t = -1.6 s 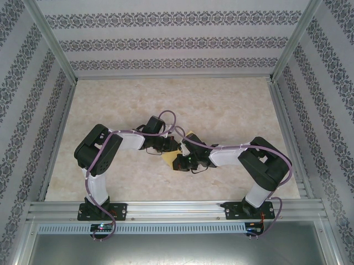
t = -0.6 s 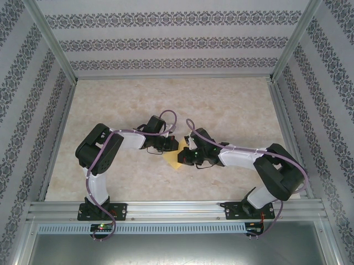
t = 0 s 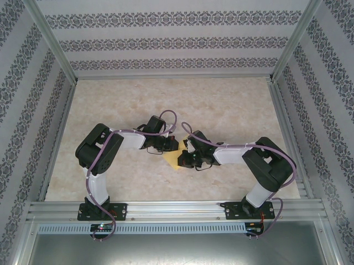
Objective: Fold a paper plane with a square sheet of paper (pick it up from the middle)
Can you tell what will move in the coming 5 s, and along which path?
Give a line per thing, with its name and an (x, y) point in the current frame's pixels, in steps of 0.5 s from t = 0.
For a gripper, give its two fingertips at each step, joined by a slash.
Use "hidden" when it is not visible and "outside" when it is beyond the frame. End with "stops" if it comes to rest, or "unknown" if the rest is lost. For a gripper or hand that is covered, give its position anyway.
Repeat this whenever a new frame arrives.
yellow paper sheet: (184, 150) (184, 150) (184, 150) (184, 150) (184, 150) (184, 150) (184, 150) (186, 151) (190, 152) stops
robot's left gripper: (178, 149)/(179, 149) (178, 149)/(179, 149) (178, 149)/(179, 149) (177, 149)/(178, 149) (173, 141)/(175, 141) (174, 155)/(175, 155) (179, 162)/(180, 161) (180, 158)/(181, 158) (182, 152)/(182, 152) (184, 150)/(185, 150) (182, 144)/(183, 144)
robot's right gripper: (178, 164)/(178, 164) (181, 158)/(181, 158) (184, 157)/(184, 157) stops

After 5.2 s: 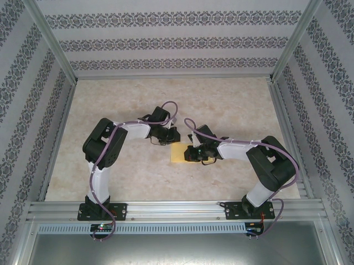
yellow paper sheet: (191, 152) (192, 153) (193, 154) (194, 154) (195, 155) (194, 152) (190, 140) (177, 135) (172, 133) (174, 129) (173, 128)
robot's left gripper: (179, 141)/(180, 141) (172, 156)/(173, 156) (176, 164)/(178, 164) (183, 170)/(184, 170) (187, 171)/(189, 171) (178, 161)/(185, 161) (161, 144)/(170, 141) (162, 135)/(170, 133) (167, 133)/(172, 130) (171, 132)/(175, 130) (171, 135)/(174, 134)
robot's right gripper: (186, 158)/(186, 158) (188, 161)/(188, 161) (192, 154)/(195, 155) (199, 155)/(204, 157) (192, 158)/(196, 160) (191, 159)/(191, 159) (185, 147)/(185, 147) (179, 135)/(179, 135) (175, 132)/(175, 132) stops

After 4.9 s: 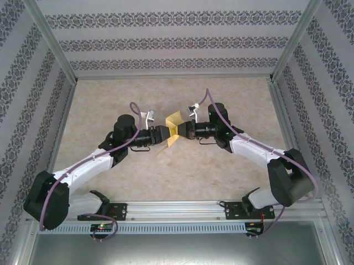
yellow paper sheet: (173, 129) (174, 127) (175, 125) (176, 123) (176, 121) (177, 121) (178, 119) (181, 119) (194, 121) (209, 129) (194, 146)
robot's left gripper: (171, 135)/(175, 133) (172, 136)/(174, 135) (172, 136)/(173, 135) (172, 134)/(172, 133) (173, 130)/(173, 130) (174, 130)/(174, 129) (173, 130)/(174, 129) (172, 131)/(175, 129) (167, 134)/(175, 131) (160, 142)/(170, 140) (144, 151)/(155, 148)
robot's right gripper: (173, 132)/(173, 132) (173, 132)/(173, 132) (173, 132)/(173, 133) (180, 128)/(184, 131) (175, 135)/(180, 139) (172, 135)/(175, 139) (173, 136)/(174, 137) (175, 137)/(175, 137) (191, 140)/(191, 140) (214, 151)/(214, 151) (190, 158)/(192, 156)

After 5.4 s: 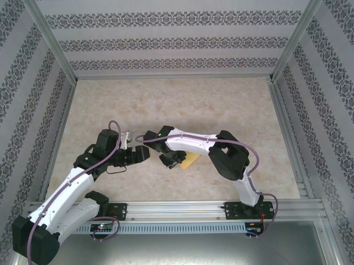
robot's left gripper: (139, 157)/(150, 154) (142, 157)/(153, 154) (161, 144)/(169, 142) (169, 140)/(177, 138) (169, 141)/(177, 140) stops
robot's right gripper: (175, 164)/(181, 161) (177, 155)/(184, 152) (194, 154)/(203, 154) (194, 153)/(201, 154) (191, 154)/(198, 155) (191, 155)/(195, 156) (189, 156)/(192, 156) (187, 157)/(188, 157) (182, 156)/(183, 156) (180, 157)/(180, 157) (179, 157)/(180, 157)

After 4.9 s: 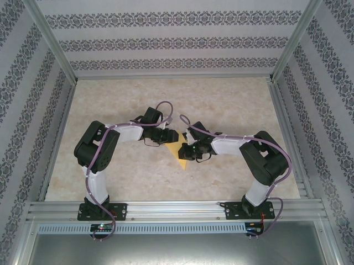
robot's left gripper: (172, 141)/(178, 141) (172, 142)/(179, 141) (172, 142)/(179, 141) (172, 142)/(179, 141) (172, 142)/(179, 141) (172, 142)/(179, 141) (171, 142)/(177, 141) (171, 144)/(173, 143) (174, 150)/(175, 149) (178, 154)/(179, 154) (179, 155)/(180, 155)

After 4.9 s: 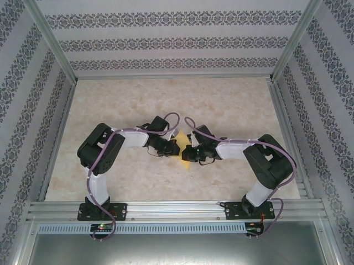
robot's right gripper: (183, 158)/(183, 158) (185, 156)/(185, 156) (184, 163)/(184, 163) (184, 167)/(184, 167) (186, 169)/(186, 169) (190, 162)/(190, 162) (187, 154)/(187, 154) (189, 154)/(189, 154) (194, 152)/(194, 152) (189, 146)/(189, 146) (192, 148)/(192, 148)

